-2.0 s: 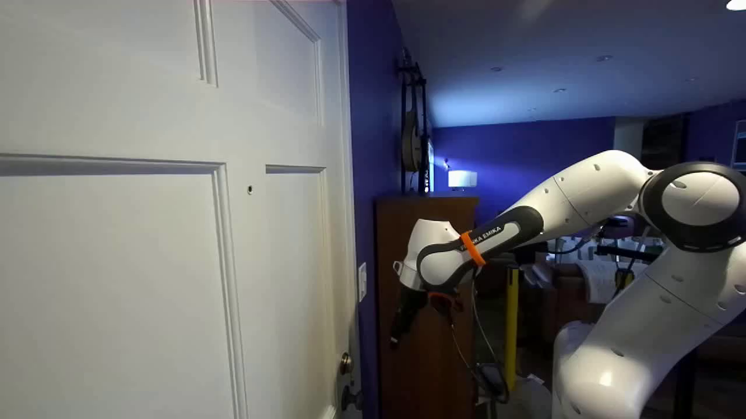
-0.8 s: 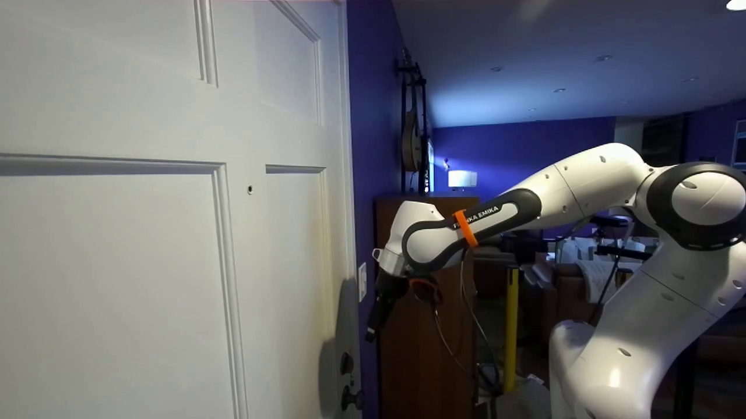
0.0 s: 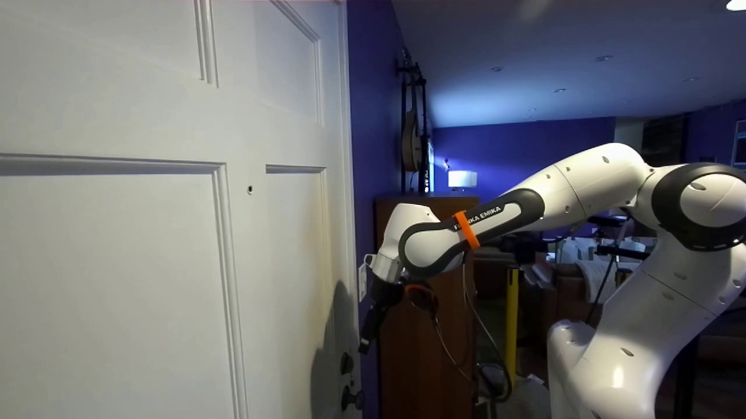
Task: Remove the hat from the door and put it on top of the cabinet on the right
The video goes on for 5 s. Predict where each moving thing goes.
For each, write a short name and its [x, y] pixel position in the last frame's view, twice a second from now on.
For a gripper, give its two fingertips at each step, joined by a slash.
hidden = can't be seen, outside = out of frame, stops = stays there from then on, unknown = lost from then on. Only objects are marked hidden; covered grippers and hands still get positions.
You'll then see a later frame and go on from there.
gripper: [373, 336]/[363, 351] [359, 375]/[350, 392] [358, 391]/[350, 411] [358, 391]/[350, 411] [358, 392]/[350, 412] [353, 413]/outside [326, 417]/outside outside outside outside outside

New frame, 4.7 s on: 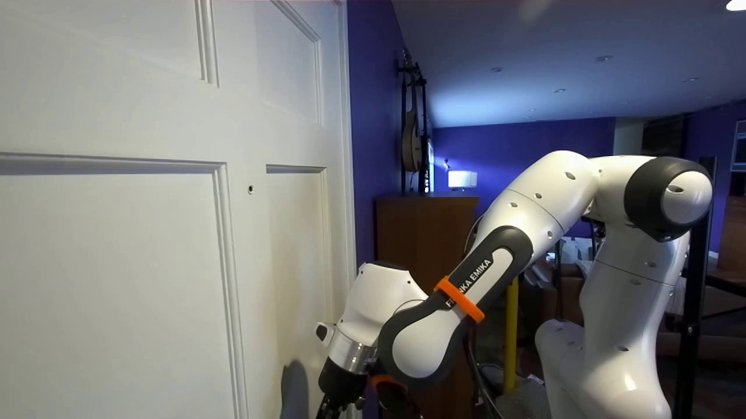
dark cap: hidden hidden hidden [296, 415] [312, 405] [317, 400] [323, 358] [338, 320] [345, 304] [364, 251] [385, 227]
gripper: outside outside outside [310, 410]/[309, 412] [321, 379]/[321, 380] [325, 373]/[325, 374] [330, 320]/[329, 321] [350, 274]/[349, 275] [350, 267]/[349, 268] [372, 214]/[371, 215] [401, 192]/[400, 192]

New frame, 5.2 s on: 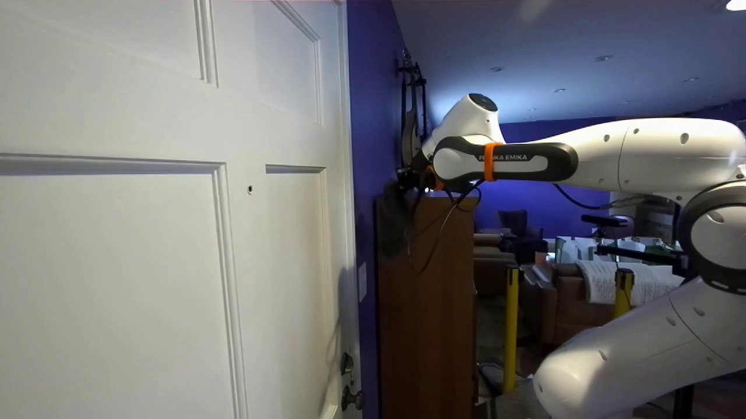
dark cap: [394, 221] [396, 219] [408, 210] [414, 200] [420, 191] [426, 185] [433, 181] [438, 178] [441, 179] stops
gripper: [402, 192]/[401, 191] [405, 191]/[404, 191] [414, 181]/[413, 181] [416, 164]/[415, 163] [424, 153]/[423, 152] [426, 151]/[425, 150] [436, 145]/[436, 143] [440, 148]/[439, 147] [444, 155]/[443, 154] [450, 154]/[450, 153] [452, 157]/[448, 150]

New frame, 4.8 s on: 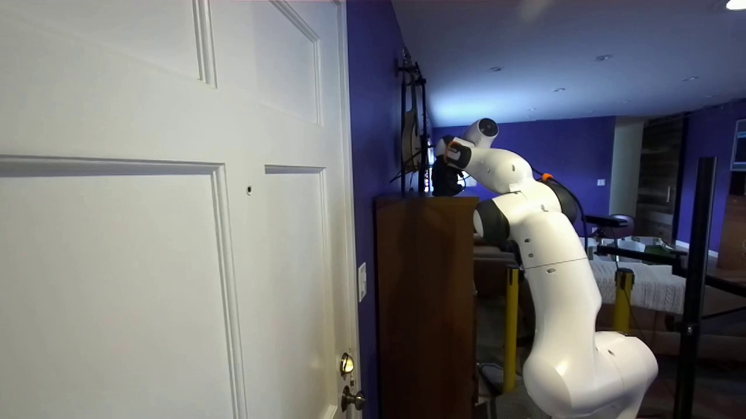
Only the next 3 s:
gripper: [452, 158]/[450, 155] [454, 155]/[446, 143] [458, 160]/[441, 148] [461, 165]/[439, 158] [458, 154]/[434, 150] [451, 143]/[427, 143] [446, 150]/[421, 151]

